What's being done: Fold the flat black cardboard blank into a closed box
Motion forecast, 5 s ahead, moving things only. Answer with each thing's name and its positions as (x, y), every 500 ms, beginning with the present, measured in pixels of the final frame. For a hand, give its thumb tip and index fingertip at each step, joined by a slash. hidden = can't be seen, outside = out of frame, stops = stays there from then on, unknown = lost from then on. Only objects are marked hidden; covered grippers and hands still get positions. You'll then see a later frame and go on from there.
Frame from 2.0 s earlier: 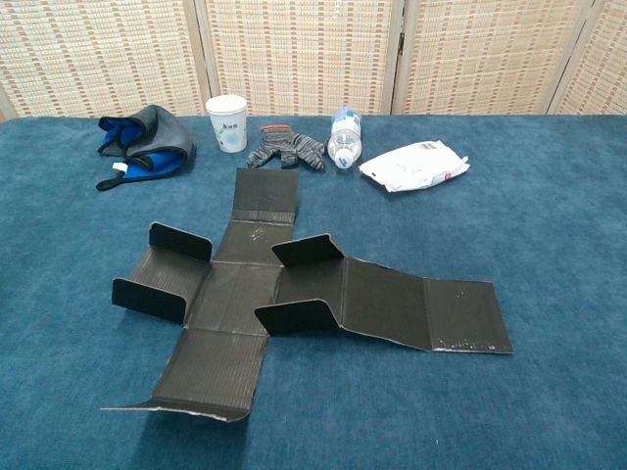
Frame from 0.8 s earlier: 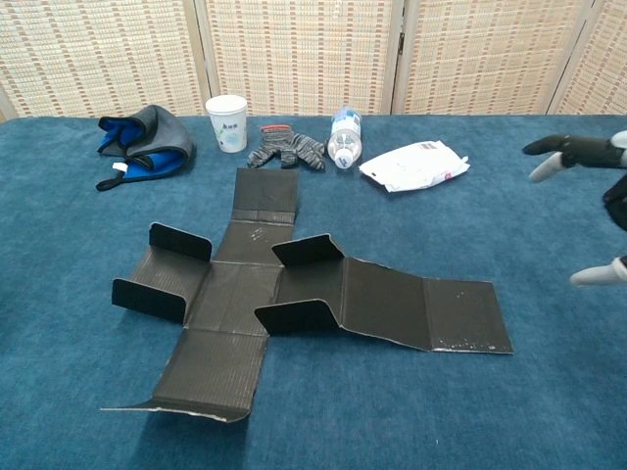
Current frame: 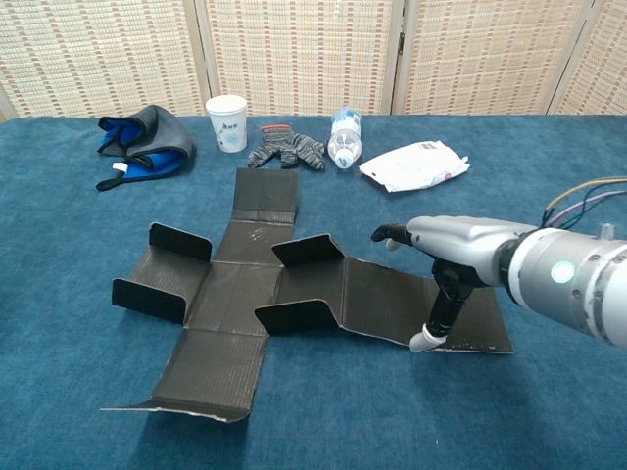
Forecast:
black cardboard box blank: (282, 299) (282, 299) (282, 299) (278, 299) (262, 292) (270, 275) (278, 271) (285, 269) stops
left robot hand: outside outside outside outside outside (8, 238)/(34, 146) (65, 262)/(120, 167) (118, 277)/(176, 189) (145, 284)/(203, 188) (164, 280)/(211, 181) (178, 266)/(207, 169)
right robot hand: (411, 347)/(373, 238) (404, 354)/(370, 249) (397, 355)/(364, 253) (387, 352)/(357, 257) (371, 333)/(341, 244) (377, 306)/(342, 221) (386, 299)/(350, 216) (389, 298)/(354, 216) (377, 295)/(339, 211) (367, 288)/(327, 204) (373, 280)/(323, 199)

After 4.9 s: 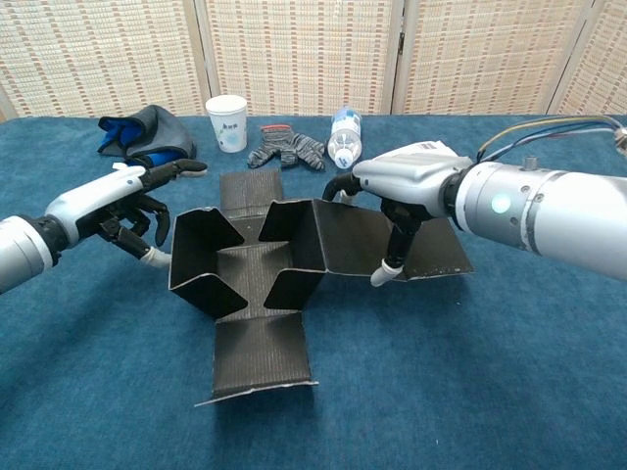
black cardboard box blank: (289, 267) (285, 274) (275, 274) (271, 269) (264, 264) (258, 258) (259, 262) (246, 259) (218, 234) (175, 182) (171, 160)
left robot hand: (176, 263)/(206, 166) (186, 281)/(213, 187) (193, 294)/(223, 201) (194, 296)/(223, 201) (198, 300)/(221, 207) (200, 297)/(218, 209) (201, 296)/(218, 216) (186, 287)/(205, 217) (158, 254)/(177, 200) (123, 187)/(138, 157) (124, 152)/(136, 135)
right robot hand: (374, 283)/(327, 200) (364, 264)/(295, 193) (360, 243)/(270, 188) (350, 229)/(254, 184) (335, 211)/(231, 182) (328, 203)/(223, 175) (332, 206)/(232, 175) (337, 201)/(247, 132) (364, 187)/(292, 78) (405, 185)/(360, 44) (373, 201)/(344, 55)

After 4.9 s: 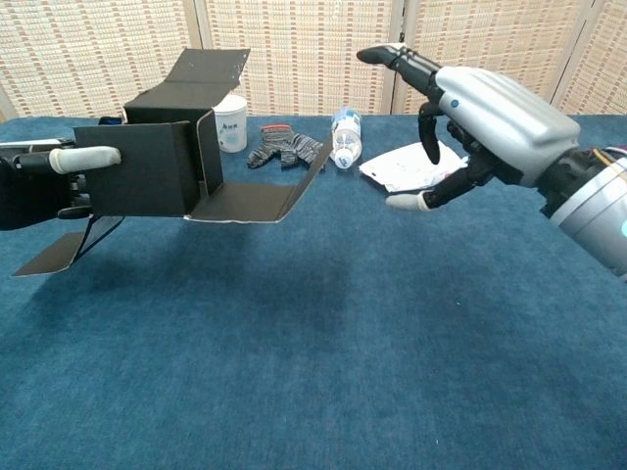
black cardboard box blank: (168, 163) (177, 152) (187, 155) (194, 174) (199, 200) (207, 221) (215, 241) (220, 252) (223, 250) stops
left robot hand: (120, 156)/(132, 137) (137, 142)/(145, 131) (147, 149)/(154, 131) (159, 176)/(166, 147) (173, 213)/(180, 170) (187, 255)/(191, 189) (196, 278)/(202, 201) (200, 287)/(208, 208) (199, 292)/(208, 210) stops
right robot hand: (387, 201)/(358, 55) (334, 203)/(307, 56) (290, 190)/(261, 34) (269, 200)/(225, 51) (260, 223)/(198, 90) (265, 241)/(194, 116) (284, 258)/(209, 143) (285, 267)/(204, 159) (274, 275)/(201, 197) (274, 280)/(221, 232) (277, 282)/(236, 244)

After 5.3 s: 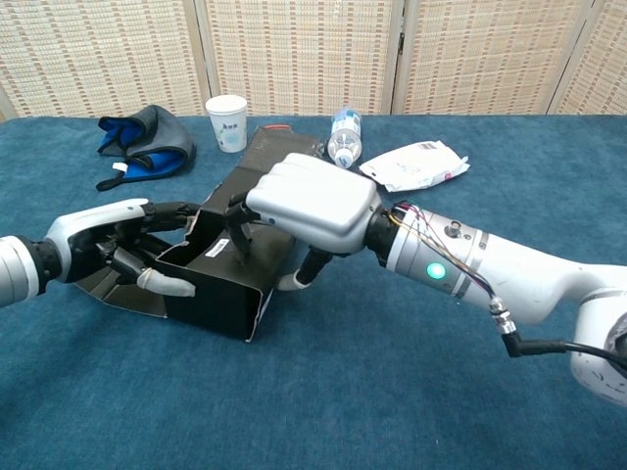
black cardboard box blank: (224, 247) (226, 246) (226, 245) (229, 241) (234, 239) (233, 244) (236, 246) (241, 246) (250, 244) (280, 230) (236, 251)
left robot hand: (194, 290)/(205, 209) (194, 290)/(206, 208) (196, 289)/(207, 206) (198, 290)/(208, 208) (199, 291)/(211, 211) (198, 291)/(213, 214) (197, 289)/(215, 214) (195, 289)/(216, 217) (195, 288)/(210, 214) stops
right robot hand: (278, 284)/(245, 252) (275, 286)/(248, 258) (272, 284)/(252, 263) (272, 285)/(259, 265) (277, 290)/(268, 268) (281, 287)/(271, 268) (279, 288)/(272, 273) (281, 293)/(273, 277) (280, 287)/(268, 273) (283, 290)/(274, 276) (299, 266)/(269, 253)

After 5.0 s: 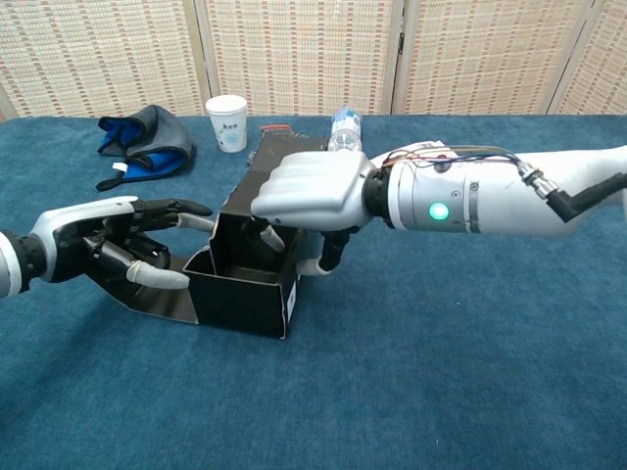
black cardboard box blank: (236, 251) (234, 252) (234, 252) (234, 252) (234, 252) (236, 246) (262, 200) (286, 133) (277, 115) (258, 118) (256, 119)
left robot hand: (188, 281)/(211, 212) (167, 271)/(192, 194) (156, 253)/(182, 173) (149, 235)/(174, 154) (136, 224)/(159, 144) (122, 210)/(144, 132) (83, 171)/(90, 89) (76, 177)/(61, 80) (124, 159)/(93, 45) (164, 138)/(125, 15) (164, 114)/(126, 5)
right robot hand: (297, 267)/(269, 258) (324, 253)/(258, 192) (354, 286)/(313, 189) (347, 332)/(339, 224) (300, 323)/(308, 226) (273, 317)/(295, 226) (291, 258)/(315, 187) (327, 176)/(343, 140) (325, 155)/(338, 135) (310, 164)/(321, 147) (300, 181)/(314, 160)

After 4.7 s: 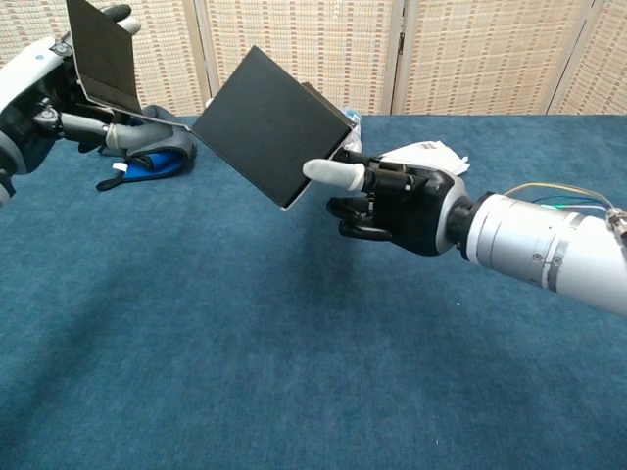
black cardboard box blank: (249, 117) (262, 119) (265, 150) (261, 184) (259, 205) (260, 216) (255, 230) (253, 247) (260, 254) (268, 257) (278, 260)
left robot hand: (171, 130)/(130, 10) (157, 100)/(122, 0) (139, 137)/(104, 14) (155, 148)/(136, 17) (184, 181)/(206, 78) (203, 209)/(234, 147) (198, 244)/(254, 185) (194, 286)/(254, 234) (203, 308)/(255, 257) (214, 321)/(258, 273) (220, 320)/(263, 291)
right robot hand: (304, 169)/(315, 150) (296, 192)/(313, 168) (308, 215)/(325, 181) (301, 248)/(318, 200) (296, 258)/(312, 203) (300, 266)/(313, 205) (296, 275)/(309, 209) (294, 290)/(303, 222) (302, 307)/(307, 230) (313, 323)/(314, 235) (324, 335)/(325, 242)

